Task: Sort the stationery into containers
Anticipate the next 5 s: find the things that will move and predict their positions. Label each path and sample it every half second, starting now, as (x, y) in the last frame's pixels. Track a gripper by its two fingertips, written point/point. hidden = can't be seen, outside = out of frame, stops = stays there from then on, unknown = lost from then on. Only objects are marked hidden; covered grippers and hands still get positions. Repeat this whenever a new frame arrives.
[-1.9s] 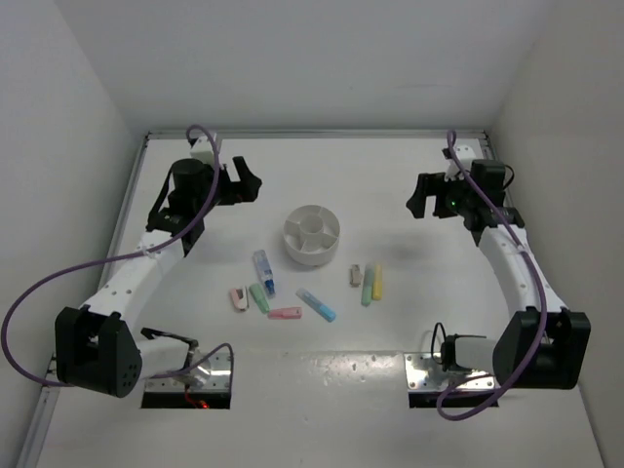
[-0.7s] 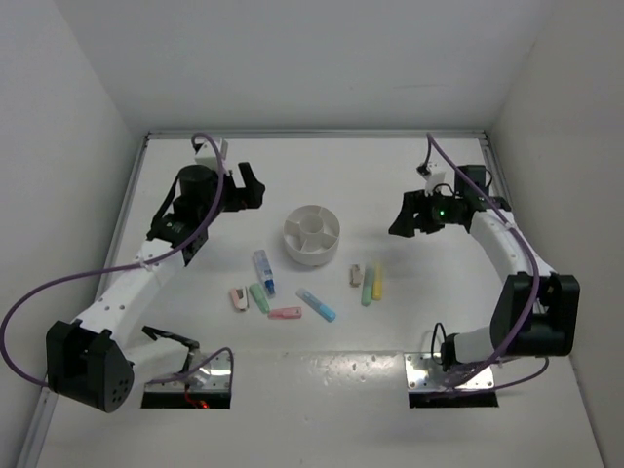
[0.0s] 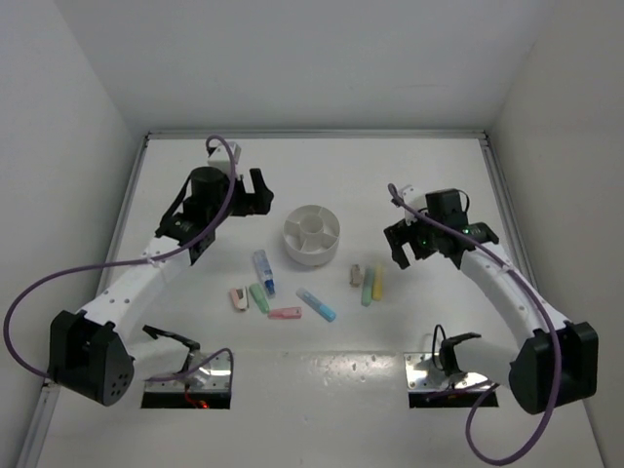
yellow highlighter: (378, 281) (378, 281) (378, 281) (378, 281) (381, 281) (383, 281) (384, 281) (388, 279) (352, 197) (336, 201) (327, 207)
robot's right gripper: (394, 257)/(421, 239) (389, 255)/(391, 253) (381, 280)/(390, 277) (374, 280)/(386, 277) (374, 274)/(385, 271) (378, 273)/(384, 272) (377, 273)/(389, 268) (382, 270)/(387, 268) (346, 186)/(351, 184) (326, 204)/(330, 201) (324, 200)/(328, 197)

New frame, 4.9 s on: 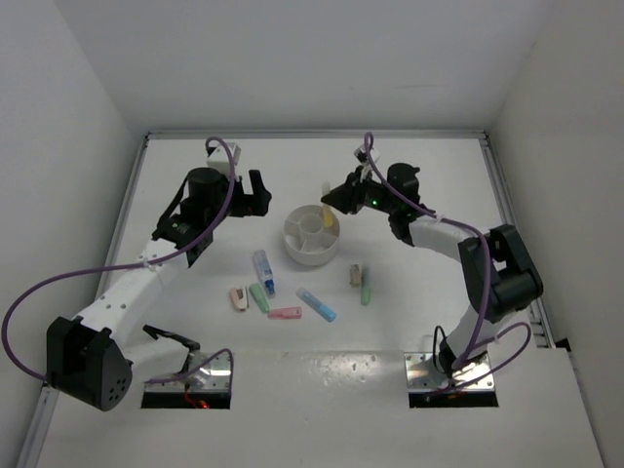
yellow highlighter: (327, 205) (327, 215) (328, 220) stops
green highlighter with clear cap: (366, 286) (366, 286) (366, 286) (366, 286) (365, 286) (358, 283) (350, 276) (351, 264) (352, 261) stops
small beige eraser: (355, 275) (355, 275) (355, 275) (355, 275) (354, 275) (350, 271) (344, 265) (341, 260) stops
robot's right gripper: (323, 197)/(327, 194) (321, 204)/(334, 195) (355, 183)/(359, 182) (374, 271)/(387, 265) (368, 281)/(377, 278) (358, 278)/(368, 277) (354, 273)/(367, 272) (356, 256)/(370, 257) (354, 253)/(366, 256) (352, 251)/(363, 253) (354, 251)/(363, 251)

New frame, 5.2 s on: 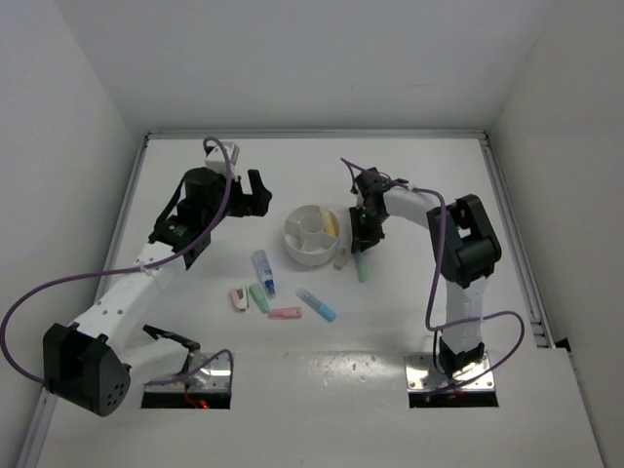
green highlighter with clear cap: (359, 263) (363, 253) (343, 194) (328, 208) (326, 217) stops
clear bottle with blue nozzle: (264, 273) (264, 273) (264, 273) (264, 273) (264, 273) (264, 273) (264, 273) (267, 272) (269, 270) (261, 218) hidden
robot's left gripper: (238, 190)/(270, 194) (237, 190)/(270, 193) (237, 190)/(270, 193) (237, 189)/(269, 192) (237, 189)/(269, 192) (248, 194)/(249, 194) (247, 258)/(277, 248) (250, 267)/(267, 259) (259, 261)/(269, 256) (252, 204)/(262, 199) (269, 182)/(281, 180)
robot's right gripper: (355, 252)/(360, 251) (366, 242)/(369, 242) (335, 181)/(337, 180) (323, 193)/(324, 192) (319, 208)/(331, 199) (347, 174)/(354, 169) (363, 204)/(370, 201) (367, 202)/(374, 198) stops

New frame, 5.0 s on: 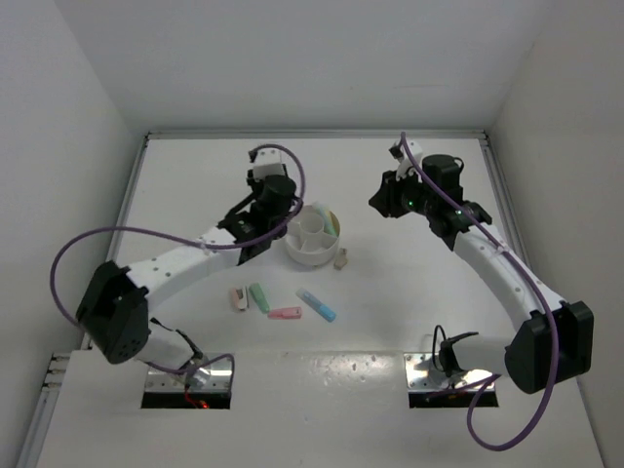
clear bottle with blue nozzle: hidden hidden hidden hidden hidden hidden (263, 156) (290, 201) (317, 225) (340, 223) (358, 223)
robot's left gripper: (269, 182)/(281, 180) (287, 180)/(299, 178) (292, 174)/(303, 172) (300, 179)/(312, 178) (300, 189)/(312, 187) (313, 160)/(325, 158) (259, 141)/(266, 135) (300, 197)/(305, 192) (330, 221)/(336, 217) (360, 218)/(367, 213) (366, 214)/(374, 209)
robot's right gripper: (370, 201)/(376, 198) (368, 204)/(374, 202) (368, 204)/(373, 202) (368, 205)/(373, 203) (367, 205)/(373, 203) (367, 205)/(373, 203) (356, 216)/(371, 206) (365, 260)/(355, 225) (356, 254)/(348, 231) (353, 248)/(347, 230) (354, 244)/(348, 228)

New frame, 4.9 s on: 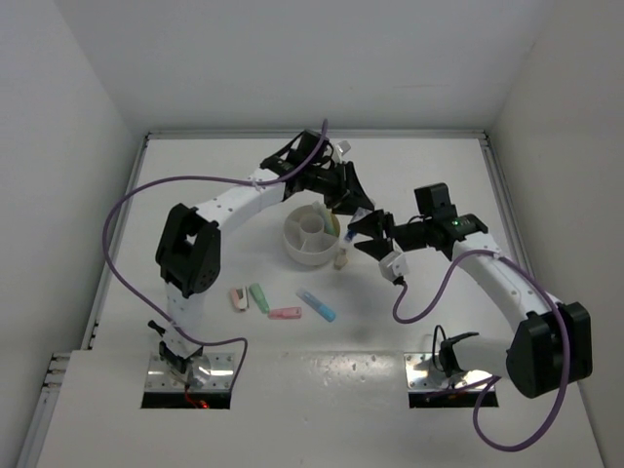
clear bottle with blue nozzle: (358, 222) (359, 224) (360, 225) (362, 224) (363, 223) (345, 186) (313, 195) (306, 207) (306, 209) (310, 219) (312, 225)
robot's left gripper: (366, 214)/(374, 209) (365, 216)/(373, 211) (367, 216)/(375, 211) (366, 217)/(374, 212) (340, 203)/(356, 191) (270, 165)/(277, 162) (222, 194)/(242, 189) (216, 208)/(238, 204) (217, 210)/(238, 205) (220, 214)/(241, 210) (247, 235)/(247, 235)
robot's right gripper: (354, 245)/(348, 229) (351, 233)/(348, 224) (354, 231)/(348, 217) (353, 227)/(350, 219) (354, 227)/(351, 217) (335, 176)/(338, 165) (300, 196)/(302, 190) (295, 215)/(298, 210) (296, 214)/(298, 207) (297, 218)/(302, 205) (309, 154)/(309, 154)

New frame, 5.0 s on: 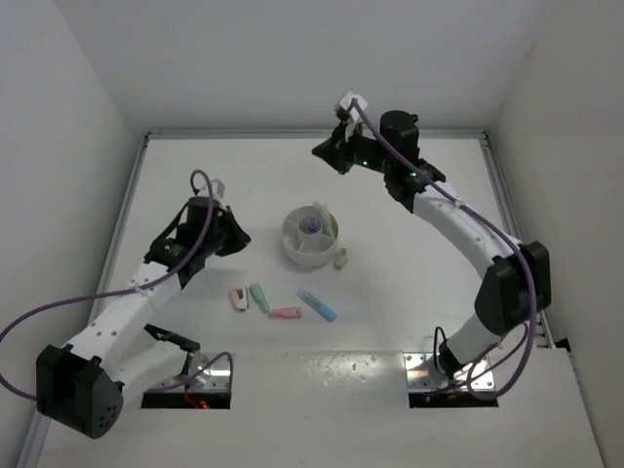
robot's left gripper: (249, 238)/(249, 238) (281, 267)/(298, 273) (312, 271)/(319, 275) (282, 247)/(312, 243) (249, 246)/(262, 241) (244, 260)/(265, 251) (239, 260)/(260, 250) (231, 259)/(251, 249) (230, 258)/(250, 248) (234, 254)/(254, 243) (235, 252)/(255, 242)
robot's right gripper: (314, 150)/(315, 149) (346, 224)/(353, 207) (353, 237)/(354, 236) (352, 239)/(357, 221) (342, 292)/(344, 269) (324, 314)/(328, 290) (306, 310)/(314, 287) (304, 299)/(307, 292) (297, 290)/(298, 283) (315, 200)/(321, 194) (322, 184)/(328, 179)

